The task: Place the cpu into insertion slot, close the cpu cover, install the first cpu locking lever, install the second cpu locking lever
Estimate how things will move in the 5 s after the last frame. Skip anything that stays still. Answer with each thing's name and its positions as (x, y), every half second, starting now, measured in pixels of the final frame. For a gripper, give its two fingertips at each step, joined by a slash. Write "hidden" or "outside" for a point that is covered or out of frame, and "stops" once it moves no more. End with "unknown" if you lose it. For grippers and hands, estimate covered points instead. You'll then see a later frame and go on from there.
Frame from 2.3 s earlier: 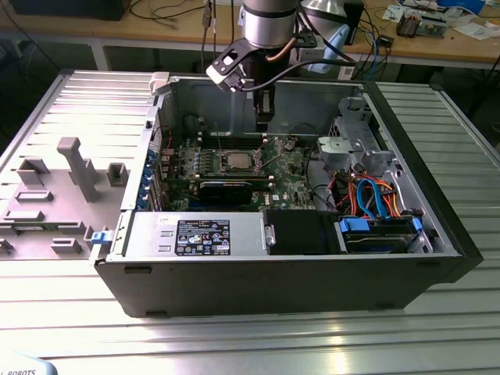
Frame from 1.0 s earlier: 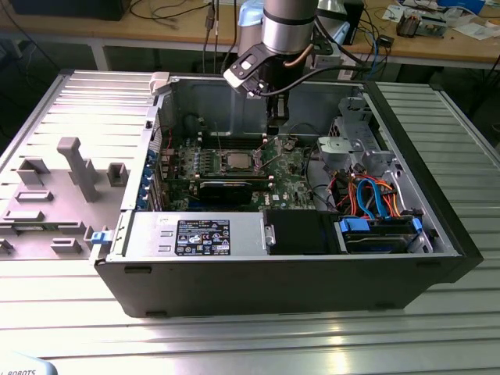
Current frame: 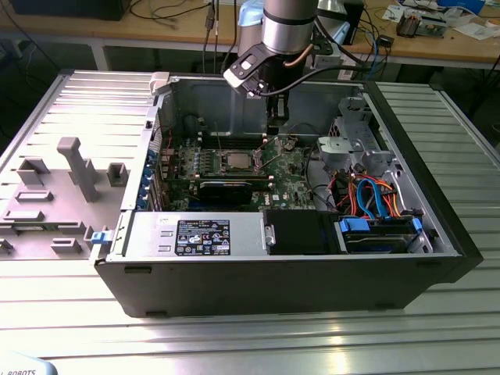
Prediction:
gripper: (272, 134)/(272, 133) (273, 134)/(273, 133) (276, 134)/(276, 134) (279, 134)/(279, 134) (287, 136)/(287, 136) (290, 137)/(290, 137) (290, 137)/(290, 137) (290, 138)/(290, 138) (290, 142)/(290, 142) (289, 147)/(289, 147) (285, 148)/(285, 148)

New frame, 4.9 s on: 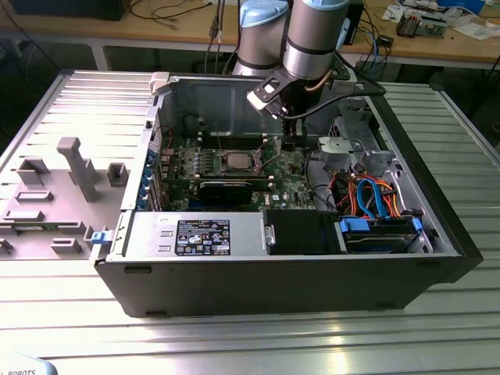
gripper: (286, 148)/(286, 148) (285, 148)/(285, 148) (285, 148)/(285, 148) (283, 148)/(283, 148) (281, 148)/(281, 148) (277, 147)/(277, 147) (276, 147)/(276, 147) (276, 147)/(276, 147) (275, 147)/(275, 147) (272, 147)/(272, 147) (269, 147)/(269, 147)

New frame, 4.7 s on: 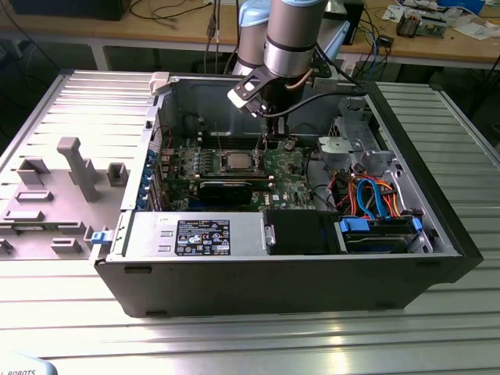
metal CPU socket cover: (261, 148) (259, 148) (257, 148) (250, 152) (242, 157) stops
gripper: (271, 147)/(271, 147) (268, 147)/(268, 147) (265, 147)/(265, 147) (263, 147)/(263, 147) (260, 147)/(260, 147) (258, 147)/(258, 147) (256, 147)/(256, 147) (252, 147)/(252, 147) (246, 147)/(246, 147) (240, 147)/(240, 147) (231, 147)/(231, 146)

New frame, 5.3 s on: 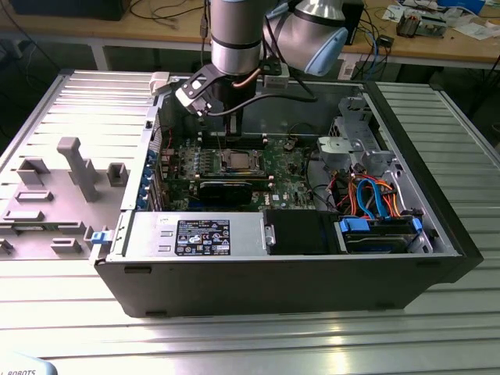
gripper: (231, 147)/(231, 146) (231, 147)/(231, 147) (231, 148)/(231, 148) (231, 150)/(231, 150) (231, 151)/(231, 151) (230, 157)/(230, 156) (229, 159)/(229, 159) (229, 161)/(229, 161) (229, 159)/(229, 159) (230, 159)/(230, 159) (235, 159)/(235, 159)

